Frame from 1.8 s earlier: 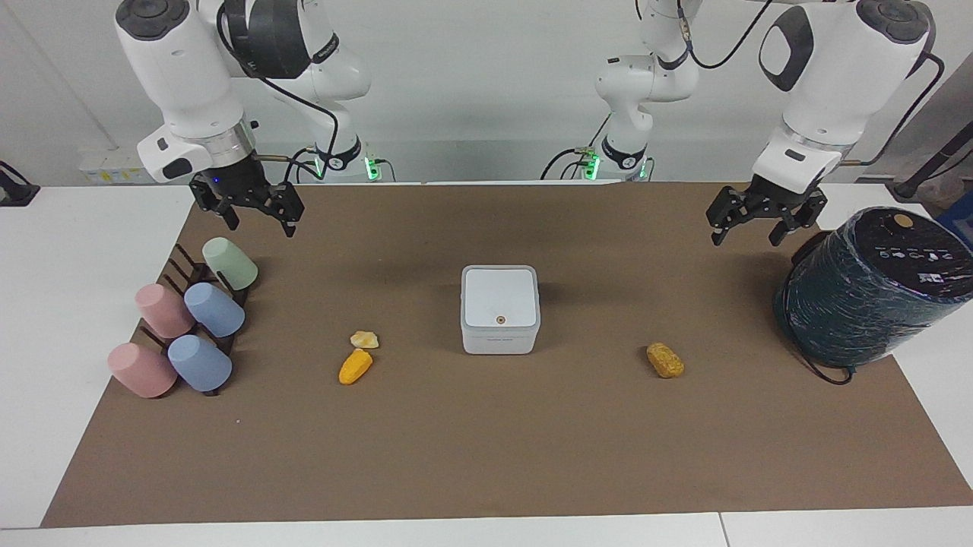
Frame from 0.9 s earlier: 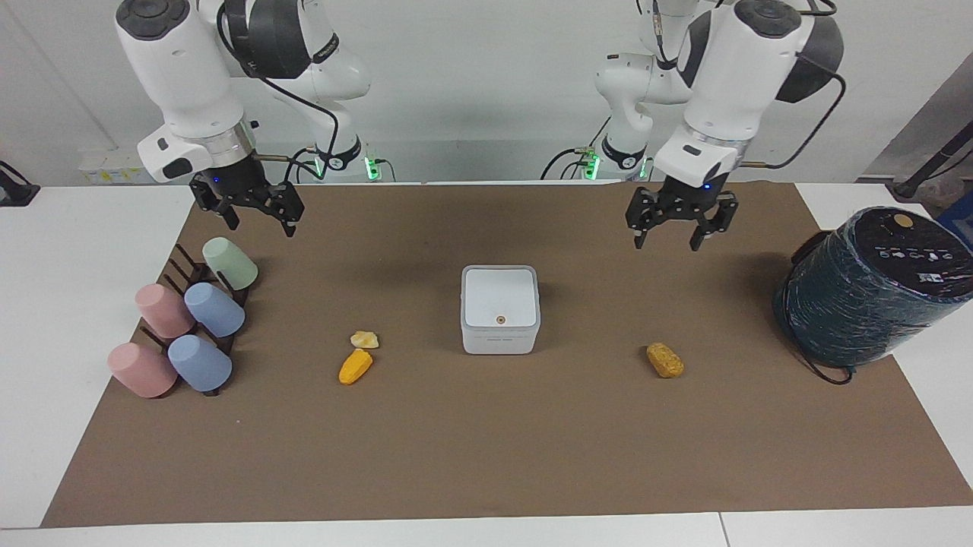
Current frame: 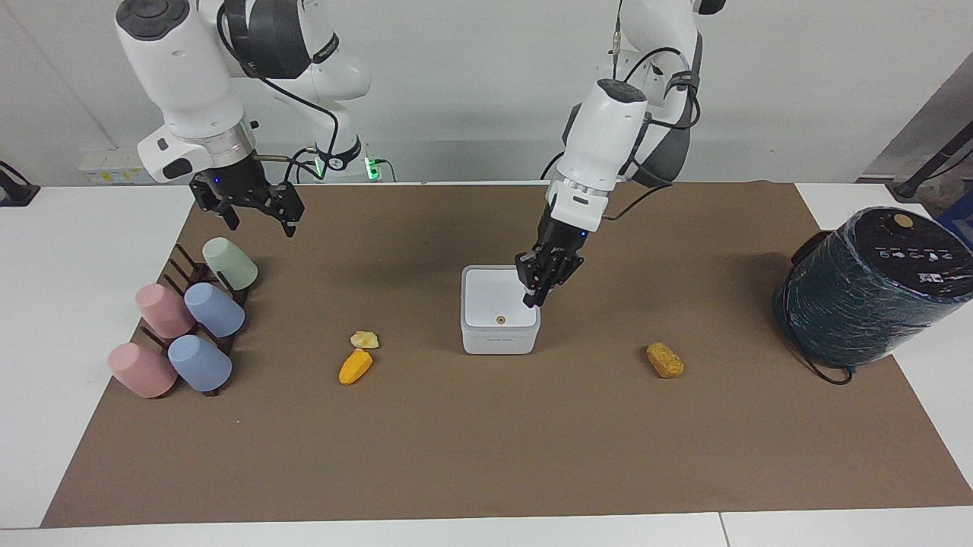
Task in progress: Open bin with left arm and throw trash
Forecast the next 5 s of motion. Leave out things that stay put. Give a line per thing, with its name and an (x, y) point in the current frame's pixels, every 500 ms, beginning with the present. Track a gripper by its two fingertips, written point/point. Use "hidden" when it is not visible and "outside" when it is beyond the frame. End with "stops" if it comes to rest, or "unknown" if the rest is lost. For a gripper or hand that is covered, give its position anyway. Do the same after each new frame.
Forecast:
orange oblong food piece: (356, 366) (356, 366) (356, 366) (356, 366) (356, 366) (356, 366) (356, 366) (356, 366) (354, 368) (370, 357) (429, 326)
robot's left gripper: (529, 307)/(537, 305) (501, 308)/(509, 307) (496, 310)/(505, 308) (491, 310)/(501, 309) (523, 309)/(537, 305) (576, 314)/(593, 309) (646, 324)/(671, 320) (665, 331)/(699, 327) (656, 361)/(689, 357) (654, 367)/(678, 364) (657, 370)/(675, 368)
robot's right gripper: (238, 226)/(290, 233) (238, 226)/(290, 233) (238, 226)/(290, 233) (238, 226)/(290, 233) (233, 226)/(285, 233) (237, 240)/(288, 247) (284, 311)/(328, 322) (303, 356)/(342, 369) (353, 361)/(377, 373) (355, 360)/(369, 367) (437, 322)/(451, 330)

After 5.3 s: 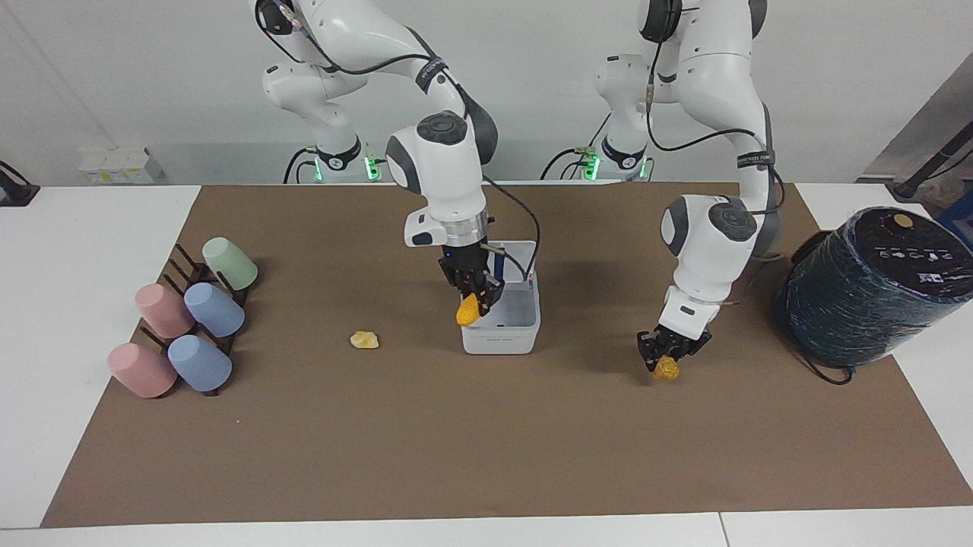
golden brown nugget: (666, 366) (642, 352) (601, 334) (540, 309) (511, 291) (507, 299) stops
small pale yellow scrap: (365, 340) (365, 340) (365, 340) (365, 340) (364, 340) (362, 340) (370, 338) (415, 321) (463, 305) (490, 298) (503, 295)
robot's left gripper: (652, 369)/(670, 367) (636, 356)/(655, 353) (585, 338)/(604, 334) (524, 312)/(543, 308) (494, 288)/(524, 284) (517, 270)/(561, 261) (658, 274)/(705, 269) (715, 249)/(767, 245) (709, 244)/(762, 241) stops
robot's right gripper: (472, 305)/(485, 313) (484, 289)/(507, 304) (449, 297)/(483, 317) (379, 324)/(419, 336) (354, 331)/(394, 338) (346, 339)/(370, 342) (361, 342)/(365, 342) (417, 319)/(420, 319) (470, 302)/(473, 302) (468, 300)/(492, 301) (459, 293)/(505, 296)

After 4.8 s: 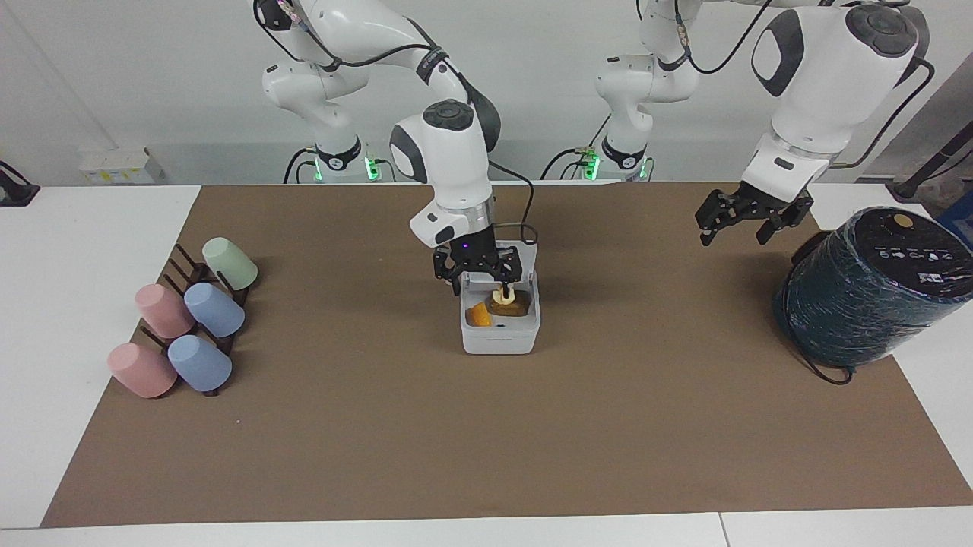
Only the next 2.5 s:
robot's left gripper: (708, 241)/(761, 239) (714, 240)/(767, 237) (729, 239)/(781, 235) stops
robot's right gripper: (460, 294)/(505, 296) (459, 293)/(505, 296) (432, 301)/(478, 307) (343, 282)/(390, 295) (266, 262)/(316, 273) (242, 249)/(291, 259)

